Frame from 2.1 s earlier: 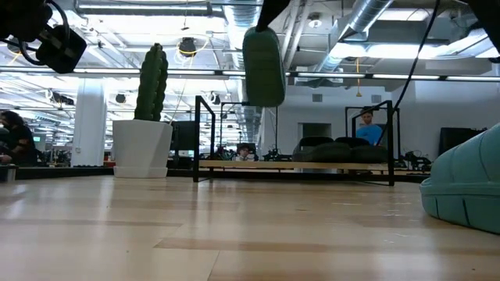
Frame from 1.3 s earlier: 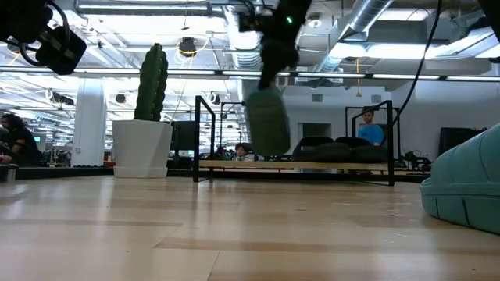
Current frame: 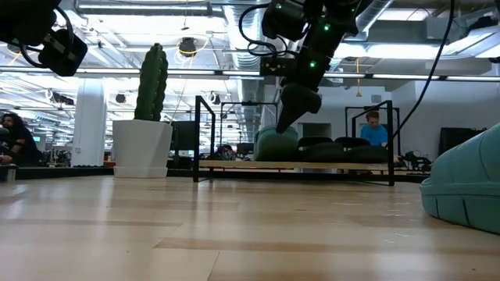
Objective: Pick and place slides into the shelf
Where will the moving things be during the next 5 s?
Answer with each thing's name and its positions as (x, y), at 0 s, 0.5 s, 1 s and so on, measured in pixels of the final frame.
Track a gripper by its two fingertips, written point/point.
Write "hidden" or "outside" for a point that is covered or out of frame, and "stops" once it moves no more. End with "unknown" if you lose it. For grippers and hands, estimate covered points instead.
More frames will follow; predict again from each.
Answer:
teal slide sandal: (483, 186) (483, 186) (483, 186) (483, 186) (483, 186) (483, 186) (442, 192) (380, 192) (312, 183) (263, 177) (255, 177)
robot's left gripper: outside outside outside (55, 1)/(55, 1) (79, 10)/(79, 10) outside outside outside (115, 7)/(115, 7) (127, 28)/(127, 28) (58, 59)/(58, 58)
robot's right gripper: (279, 130)/(279, 130) (277, 134)/(277, 132) (272, 110)/(271, 107) (425, 54)/(412, 64) outside outside outside (367, 146)/(369, 145) (315, 143)/(319, 141) (279, 133)/(285, 134) (424, 129)/(426, 125)

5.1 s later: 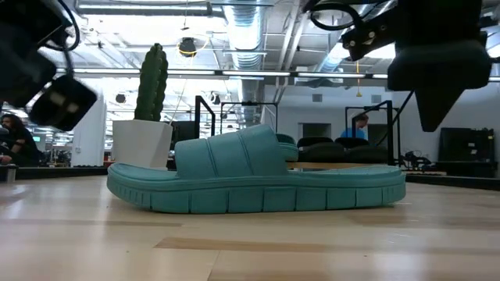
teal slide sandal: (255, 177) (255, 177) (272, 178) (297, 179) (297, 179) (303, 178) (312, 178) stops
robot's left gripper: (30, 79)/(30, 79) outside (147, 183)/(147, 183) (182, 153)/(182, 153) (153, 177)/(153, 177) (192, 188)/(192, 188) (205, 172)/(205, 172) (180, 166)/(180, 166) (212, 101)/(212, 101) (269, 67)/(271, 71) (275, 67)/(283, 75)
robot's right gripper: (429, 130)/(429, 126) (432, 129)/(432, 124) (446, 127)/(445, 122) (469, 126)/(468, 121) (476, 126)/(474, 122) (491, 128)/(488, 123) (491, 128)/(489, 123) outside/(498, 124) outside/(498, 122) (432, 106)/(430, 101) (421, 81)/(420, 74)

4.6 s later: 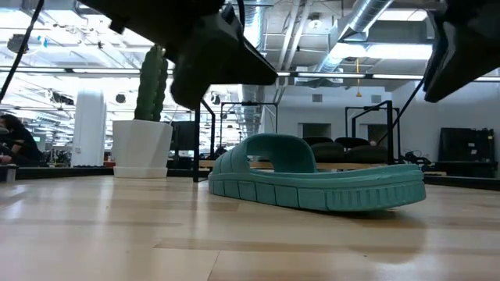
teal slide sandal: (312, 178) (312, 178) (312, 178) (312, 178) (312, 178) (312, 178) (309, 173) (301, 162) (285, 137) (276, 106) (282, 49)
robot's left gripper: (271, 68)/(274, 75) (281, 64)/(291, 71) (287, 81)/(298, 81) (282, 112)/(295, 111) (286, 113)/(297, 122) (278, 126)/(287, 137) (265, 134)/(272, 143) (248, 151)/(249, 152) (231, 127)/(231, 127) (253, 92)/(253, 92) (269, 29)/(269, 29)
robot's right gripper: (430, 101)/(427, 96) (429, 78)/(428, 73) (473, 95)/(471, 91) (477, 122)/(475, 117) (460, 139)/(458, 133) (446, 149)/(445, 144) (442, 158)/(442, 152) (442, 162)/(443, 156) (446, 168)/(446, 163) (448, 171)/(449, 166) (443, 171)/(444, 166)

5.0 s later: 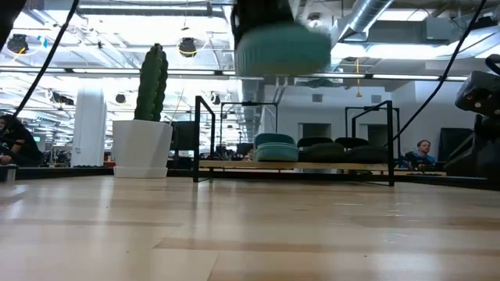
teal slide sandal: (282, 49) (255, 2) (191, 16) (219, 31) (230, 63) (239, 91) (236, 104) (232, 115) (230, 121) (228, 128) (229, 136)
robot's left gripper: (269, 29)/(269, 29) outside (198, 0)/(198, 0) (227, 16)/(227, 16) (232, 52)/(232, 52) (243, 86)/(243, 86) (240, 98)/(240, 98) (234, 105)/(234, 105) (230, 117)/(230, 117) stops
robot's right gripper: (443, 171)/(444, 166) (434, 170)/(436, 165) (425, 173)/(427, 169) (418, 174)/(421, 170) (405, 170)/(409, 167) (409, 177)/(413, 174) stops

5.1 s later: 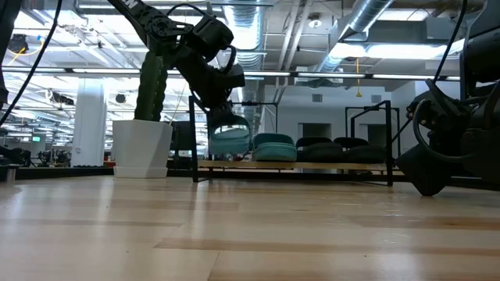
robot's left gripper: (232, 117)/(233, 121) (230, 116)/(232, 125) (230, 116)/(233, 126) (230, 117)/(231, 128) (231, 117)/(231, 128) (230, 116)/(232, 127) (230, 117)/(232, 128) (240, 110)/(244, 119) (292, 14)/(297, 17) outside outside
robot's right gripper: (409, 174)/(413, 171) (409, 174)/(413, 171) (409, 174)/(413, 171) (409, 174)/(413, 171) (409, 174)/(413, 171) (408, 172)/(411, 169) (405, 170)/(408, 166) (380, 132)/(382, 128) (360, 26)/(362, 21) outside outside

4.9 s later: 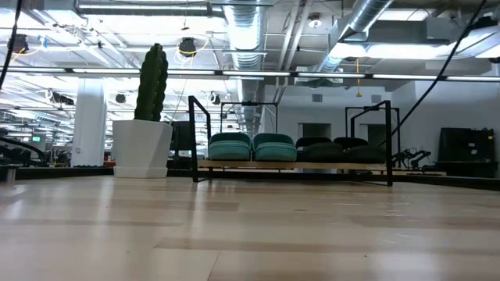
robot's left gripper: outside outside outside outside (120, 36)/(104, 23) (125, 57)/(110, 45) (123, 59)/(105, 49) stops
robot's right gripper: outside outside outside outside outside (462, 17)/(448, 22) (472, 37)/(457, 42) (430, 56)/(421, 61) (403, 70)/(398, 77) (417, 73)/(411, 80) (417, 73)/(411, 80)

